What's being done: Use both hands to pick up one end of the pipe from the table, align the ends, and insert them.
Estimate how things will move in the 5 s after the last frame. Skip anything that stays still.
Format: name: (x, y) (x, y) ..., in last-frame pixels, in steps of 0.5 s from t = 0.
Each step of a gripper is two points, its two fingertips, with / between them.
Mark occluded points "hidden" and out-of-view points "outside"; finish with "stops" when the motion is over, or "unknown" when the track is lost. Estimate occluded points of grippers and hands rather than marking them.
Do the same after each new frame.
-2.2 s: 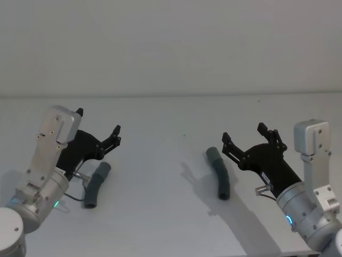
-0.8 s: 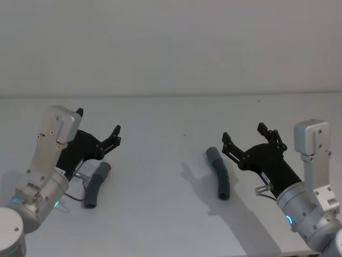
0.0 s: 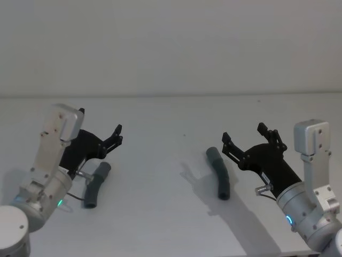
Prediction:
robot's left gripper: (84, 110)/(119, 126) (89, 118)/(127, 131) (78, 128)/(118, 141) (74, 138)/(112, 151) (78, 148)/(114, 161) (75, 155)/(110, 168) (76, 163)/(110, 175) (80, 163)/(114, 175) (82, 163)/(115, 175) (84, 164)/(116, 176) (85, 167)/(116, 178)

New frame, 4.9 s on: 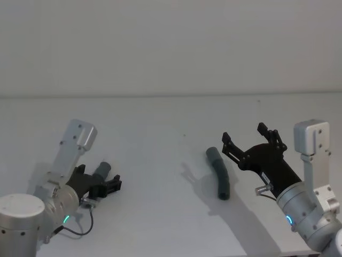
gray hose with white connector: (97, 182) (95, 182) (97, 183) (95, 183) (98, 166) (104, 143) (110, 133) (114, 134) (114, 140) (112, 146) (113, 148)
robot's left gripper: (84, 166)/(117, 178) (92, 170)/(112, 177) (96, 173)/(108, 177) (95, 173)/(106, 177) (96, 158)/(107, 162) (105, 133)/(116, 139) (117, 123)/(126, 131) (125, 125)/(131, 135) (126, 133)/(130, 144) (125, 141)/(127, 152) (128, 142)/(129, 154)

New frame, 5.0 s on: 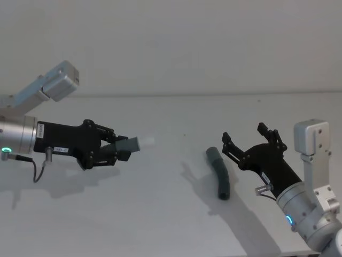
robot's right gripper: (225, 134)/(259, 124) (222, 131)/(256, 121) (211, 137)/(246, 128) (208, 149)/(243, 140) (208, 158)/(242, 148) (207, 163)/(240, 154) (208, 165)/(240, 157) (211, 167)/(242, 159) (210, 169)/(241, 161) (211, 169)/(236, 162) (217, 168)/(228, 165)

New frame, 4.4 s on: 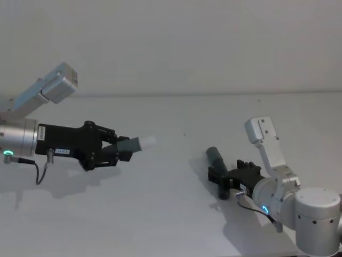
gray hose with white connector: (115, 148) (115, 148) (115, 148) (115, 148) (115, 148) (115, 148) (115, 148) (116, 148) (118, 148) (121, 150) (123, 153)
gray hose with socket end: (221, 172) (221, 169) (221, 166) (219, 155) (214, 139) (213, 132) (215, 133) (219, 142) (220, 149) stops
robot's left gripper: (129, 143)/(131, 154) (129, 143)/(131, 154) (129, 143)/(131, 154) (129, 143)/(131, 154) (129, 143)/(131, 154) (129, 143)/(131, 154) (129, 143)/(131, 154) (129, 142)/(131, 153) (132, 142)/(133, 154) (136, 146)/(137, 157) (138, 148)/(138, 160)
robot's right gripper: (210, 169)/(238, 161) (215, 168)/(230, 164) (217, 166)/(224, 164) (212, 151)/(219, 148) (206, 139)/(212, 134) (206, 133)/(211, 126) (211, 135)/(214, 126) (217, 145)/(218, 135) (219, 154)/(218, 144) (218, 156)/(217, 145) (216, 154)/(215, 144)

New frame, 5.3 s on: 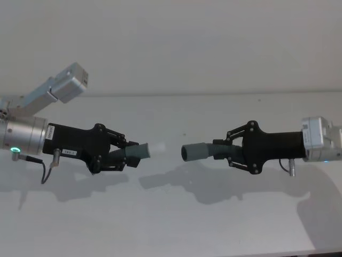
gray hose with socket end: (216, 150) (213, 149) (209, 147) (206, 144) (203, 143) (200, 143) (198, 143) (197, 142) (195, 142) (193, 142) (190, 143)
robot's right gripper: (214, 154)/(213, 144) (211, 153)/(210, 143) (208, 150)/(208, 141) (203, 148)/(203, 138) (199, 147)/(199, 138) (197, 147)/(196, 138) (195, 147)/(195, 137) (195, 145)/(195, 136) (194, 145)/(193, 135) (191, 146)/(190, 136) (188, 148)/(187, 138)

